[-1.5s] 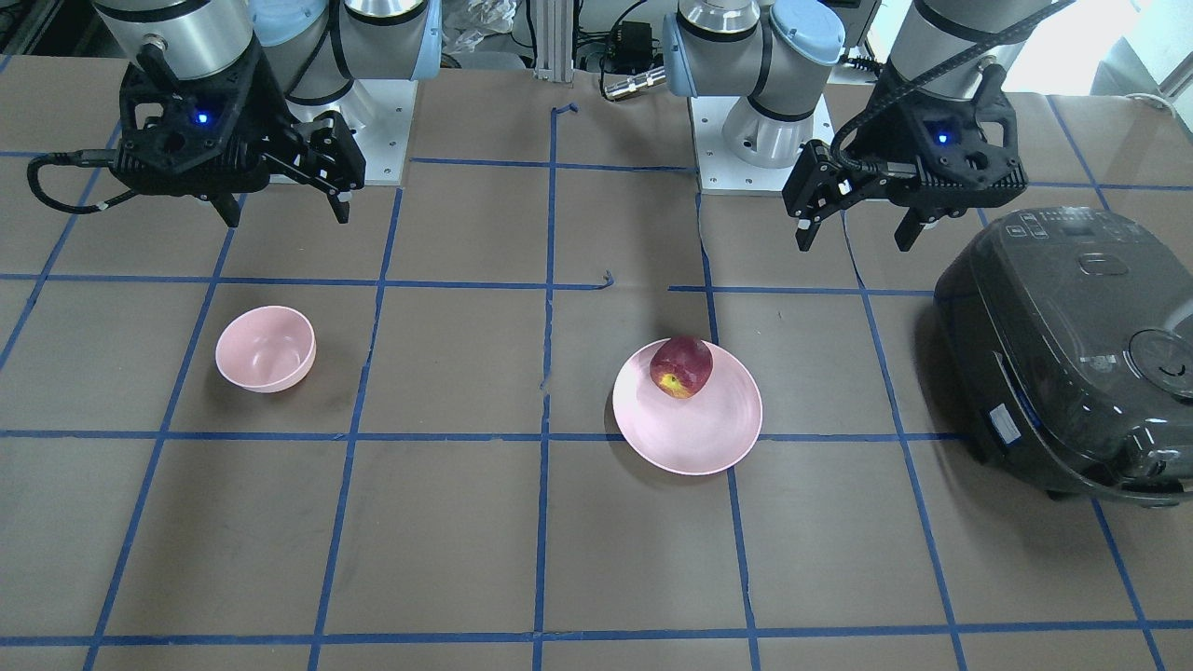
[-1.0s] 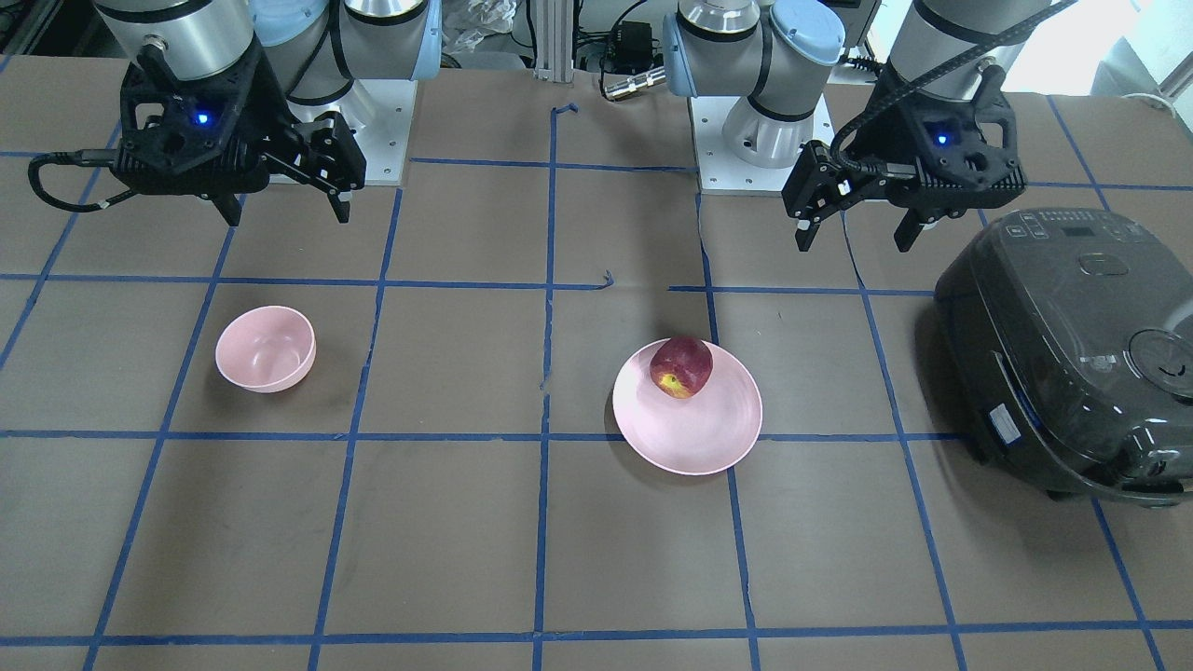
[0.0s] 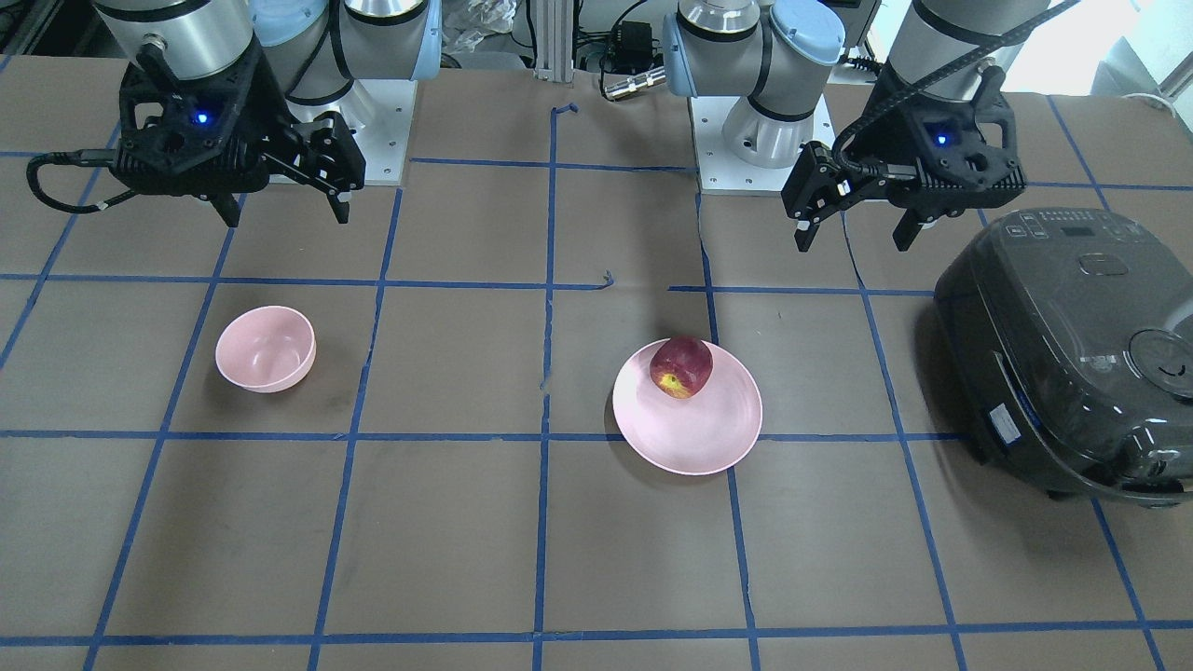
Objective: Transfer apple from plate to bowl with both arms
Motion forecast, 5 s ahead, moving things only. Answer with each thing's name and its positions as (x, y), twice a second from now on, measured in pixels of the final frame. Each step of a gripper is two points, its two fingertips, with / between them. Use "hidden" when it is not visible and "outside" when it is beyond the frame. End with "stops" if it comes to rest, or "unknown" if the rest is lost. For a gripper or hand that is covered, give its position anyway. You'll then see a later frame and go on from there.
small pink bowl: (265, 349) (265, 349) (265, 349) (265, 349) (265, 349) (265, 349) (265, 349) (265, 349) (267, 349) (282, 350) (311, 350)
robot's left gripper: (890, 247)/(803, 249) (881, 250)/(793, 252) (879, 251)/(792, 253) (874, 253)/(788, 257) (820, 302)/(753, 323) (759, 338)/(712, 370) (737, 350)/(699, 390) (713, 368)/(680, 410) (705, 366)/(672, 407) (701, 363)/(669, 405) (695, 359)/(667, 403)
robot's right gripper: (341, 216)/(242, 219) (341, 215)/(242, 218) (341, 215)/(242, 218) (335, 223)/(236, 226) (271, 286)/(176, 286) (240, 336)/(160, 342) (251, 364)/(180, 374) (252, 369)/(187, 377) (253, 369)/(220, 373) (236, 368)/(233, 368) (278, 357)/(275, 357)

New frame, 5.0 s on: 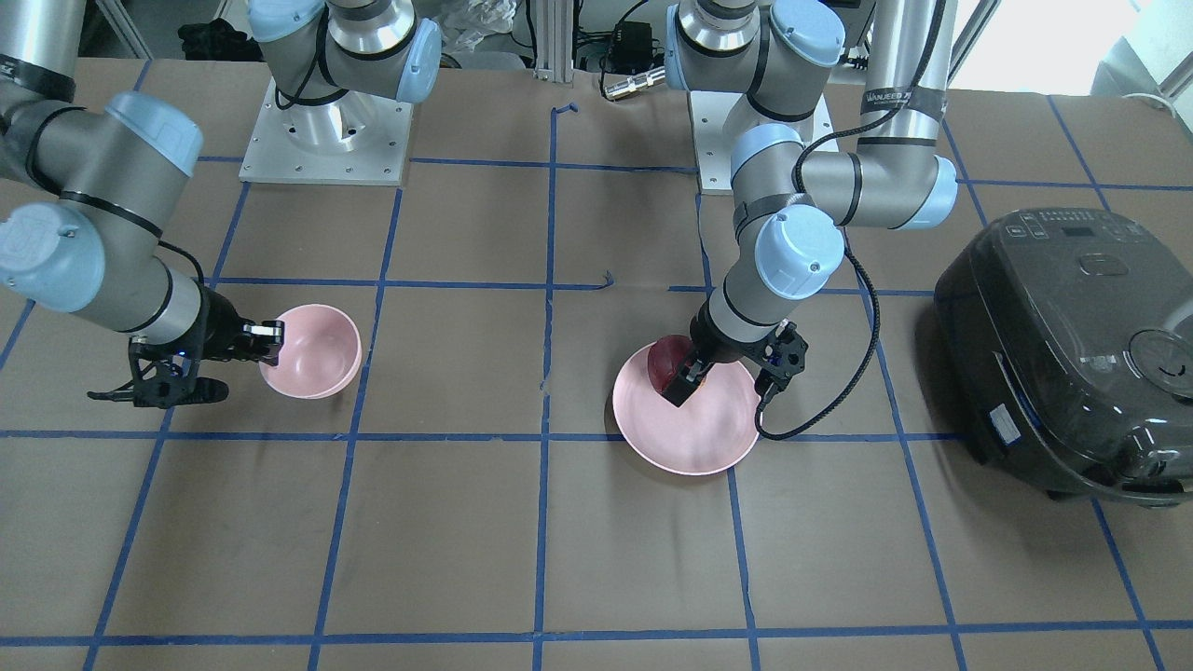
red apple: (675, 365) (669, 365) (663, 365) (665, 366) (670, 367) (654, 360) (586, 334) (523, 310) (512, 320) (502, 330) (494, 338)
small pink bowl: (309, 350) (388, 343) (467, 335) (487, 334) stops
robot's left gripper: (696, 359)/(667, 403) (679, 353)/(650, 398) (679, 355)/(647, 397) (678, 362)/(648, 393) (690, 367)/(656, 393) (698, 366)/(650, 379) (618, 315)/(560, 323) (552, 315)/(497, 323) (524, 333)/(471, 339) (521, 340)/(470, 345) (529, 335)/(463, 339)
robot's right gripper: (276, 357)/(273, 357) (391, 348)/(388, 349) (444, 344)/(441, 344) (456, 339)/(453, 340) (468, 341)/(427, 348) (411, 346)/(334, 350) (337, 293)/(247, 292) (325, 253)/(231, 251) (326, 246)/(232, 244) stops

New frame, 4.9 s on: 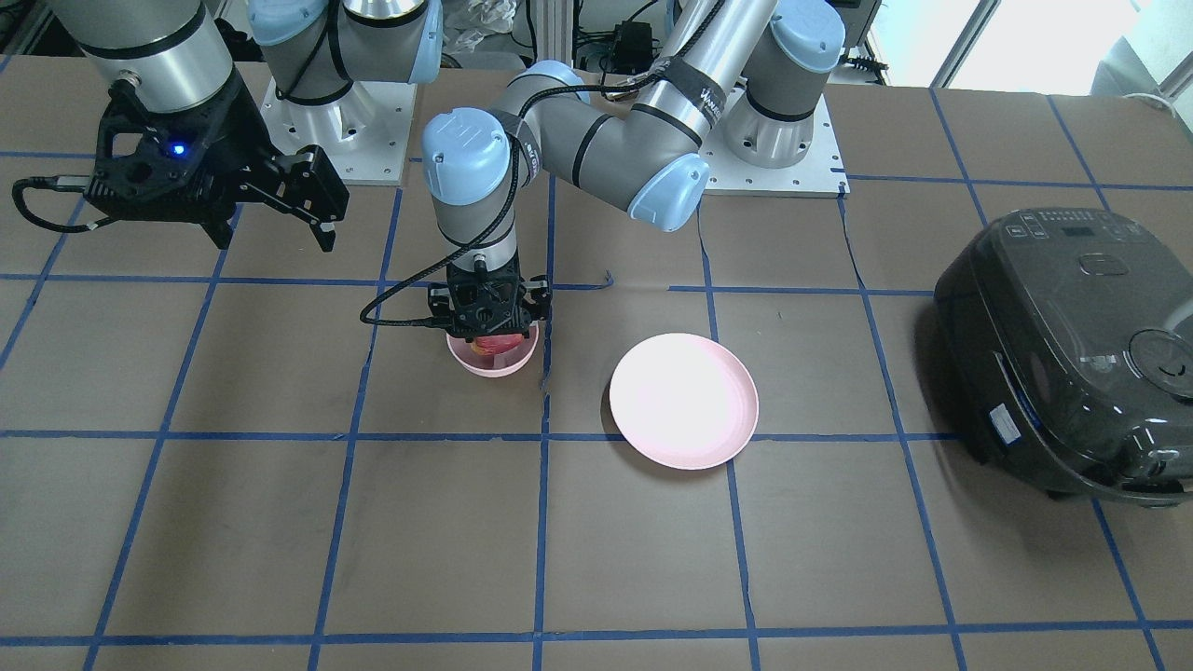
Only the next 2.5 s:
robot's left gripper: (524, 338)/(467, 342) (539, 336)/(470, 339) (594, 349)/(522, 349) (709, 324)/(630, 324) (838, 281)/(750, 285) (884, 248)/(791, 253)

